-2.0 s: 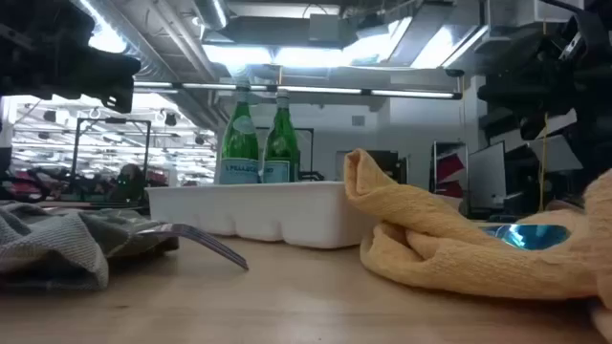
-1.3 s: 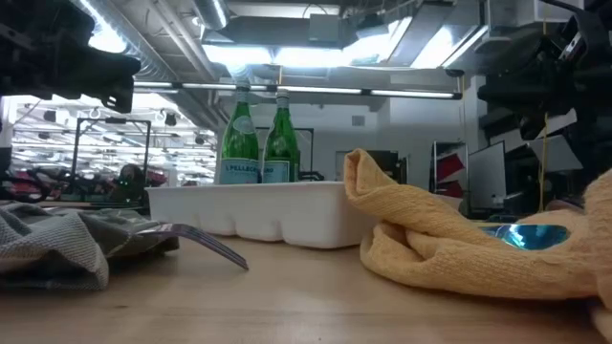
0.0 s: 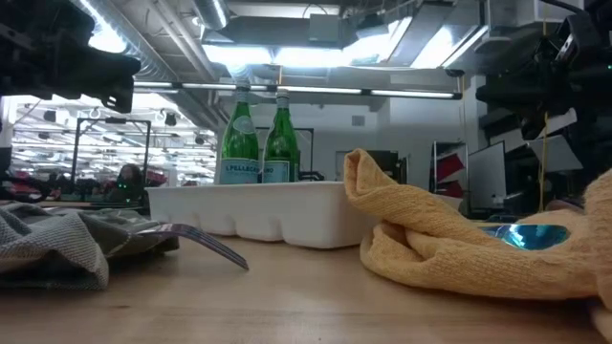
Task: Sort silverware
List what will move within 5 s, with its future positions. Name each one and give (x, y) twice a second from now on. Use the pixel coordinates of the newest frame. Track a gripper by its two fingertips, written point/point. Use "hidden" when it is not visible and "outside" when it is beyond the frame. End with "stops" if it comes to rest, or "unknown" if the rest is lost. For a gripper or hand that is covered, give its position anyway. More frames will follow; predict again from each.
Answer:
dark metal utensil: hidden hidden hidden hidden hidden hidden hidden hidden (120, 186) (201, 132) (242, 132)
robot's left gripper: (136, 69)/(136, 69) outside (155, 38)/(155, 38) (111, 138)/(111, 138) (95, 184)/(95, 184) (96, 196)/(102, 196) (97, 211)/(106, 213) (98, 223)/(100, 223) (115, 196)/(116, 196) (219, 128)/(219, 127) (249, 149)/(250, 148)

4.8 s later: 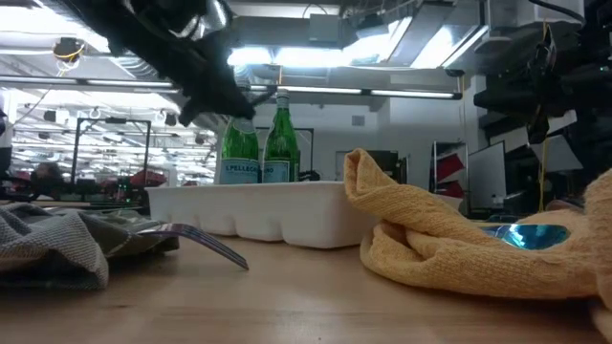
dark metal utensil: (243, 108) (241, 169) (222, 188) hidden hidden hidden hidden hidden hidden hidden hidden
robot's left gripper: (253, 120)/(254, 119) (246, 178)/(247, 178) (238, 203)/(241, 202) (252, 193)/(256, 192) (247, 193)/(251, 192) (252, 168)/(256, 166) (256, 149)/(260, 146) stops
robot's right gripper: (473, 100)/(473, 102) (473, 99)/(473, 102) (476, 83)/(476, 87) (473, 46)/(472, 50) (449, 62)/(449, 66) (425, 51)/(425, 55) (432, 103)/(435, 108) (452, 173)/(455, 177) (458, 206)/(462, 209) (445, 201)/(462, 216) (440, 200)/(458, 215)

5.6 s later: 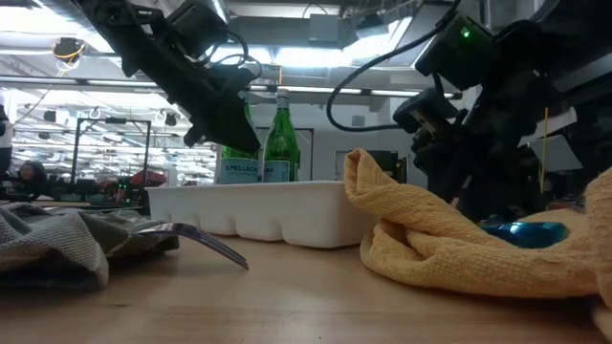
shiny blue fork: (507, 231) (521, 207) (466, 141) (415, 122) (398, 154) (392, 167) (397, 174) hidden hidden hidden hidden
robot's left gripper: (255, 151)/(258, 148) (255, 151)/(258, 148) (255, 150)/(259, 148) (255, 150)/(259, 147) (255, 150)/(259, 147) (256, 149)/(260, 146) (248, 126)/(251, 121) (231, 97)/(233, 91) (162, 102)/(160, 94) (149, 95)/(146, 85) (105, 97)/(99, 87)
robot's right gripper: (427, 226)/(444, 240) (440, 222)/(443, 225) (413, 143)/(413, 143) (362, 134)/(363, 135) (362, 169)/(363, 170) (361, 176)/(365, 181) (359, 183)/(370, 195) (347, 177)/(357, 191) (349, 176)/(358, 188) (334, 157)/(342, 168) (322, 137)/(330, 148)

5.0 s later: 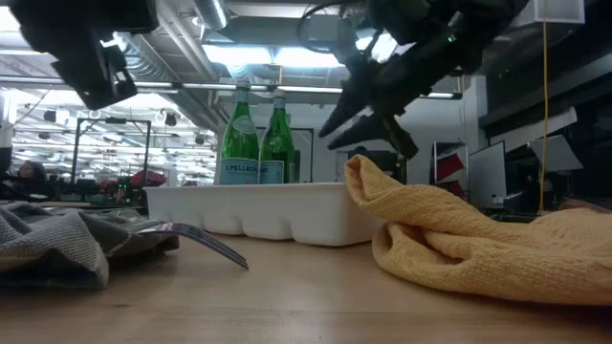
robot's right gripper: (322, 137)/(330, 148) (402, 168)/(408, 168) (407, 181)/(411, 180) (404, 192)/(408, 190) (398, 191)/(401, 189) (395, 191)/(396, 189) (393, 202)/(392, 198) (376, 193)/(376, 190) (365, 185)/(366, 182) (358, 182)/(357, 178) (361, 185)/(361, 181)

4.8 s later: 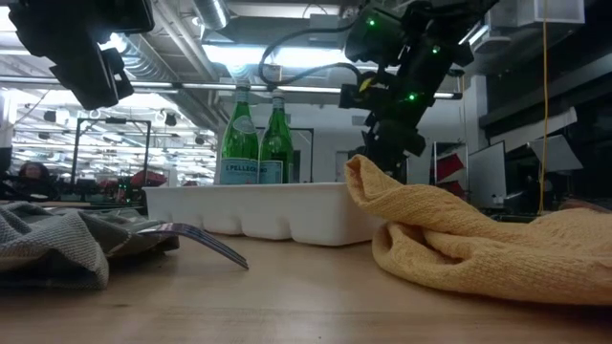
robot's left gripper: (111, 104)/(105, 95) (112, 104)/(106, 95) (111, 104)/(106, 95) (111, 104)/(106, 95) (111, 104)/(106, 95) (113, 103)/(107, 94) (113, 103)/(107, 94) (117, 104)/(112, 96) (117, 104)/(112, 96) (191, 62)/(188, 53) (245, 86)/(247, 82)
robot's right gripper: (358, 186)/(358, 182) (358, 175)/(358, 172) (364, 184)/(364, 178) (363, 185)/(363, 180) (343, 179)/(342, 175) (358, 201)/(355, 195) (359, 201)/(357, 195) (350, 205)/(348, 198) (348, 204)/(347, 202) stops

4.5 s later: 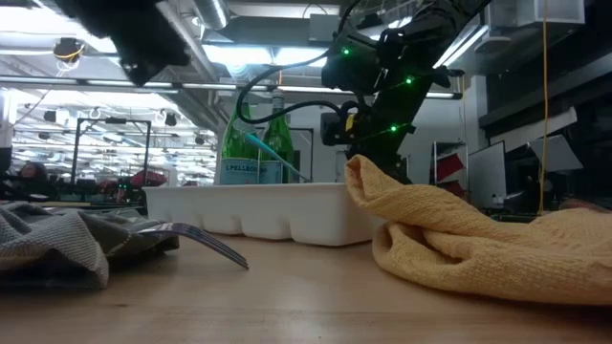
shiny blue fork: (290, 166) (290, 166) (290, 166) (290, 166) (290, 166) (290, 166) (292, 161) (300, 145) (297, 161) hidden hidden
white cutlery tray: (294, 212) (294, 212) (294, 212) (294, 212) (294, 212) (294, 212) (294, 212) (294, 212) (296, 212) (306, 214) (308, 214)
robot's left gripper: (191, 62)/(188, 53) (245, 86)/(247, 82) (245, 125)/(251, 112) (244, 141)/(252, 125) (250, 154)/(258, 138) (259, 149)/(261, 145) (262, 144)/(262, 143) (272, 125)/(272, 125) (274, 155)/(274, 155) (297, 183)/(298, 182) (312, 163)/(316, 157)
robot's right gripper: (347, 205)/(347, 203) (347, 205)/(347, 203) (347, 205)/(347, 203) (347, 205)/(346, 203) (347, 205)/(346, 203) (347, 205)/(346, 203) (350, 192)/(350, 191) (361, 158)/(361, 157) (360, 135)/(360, 135) (360, 113)/(361, 113) (360, 113)/(361, 114)

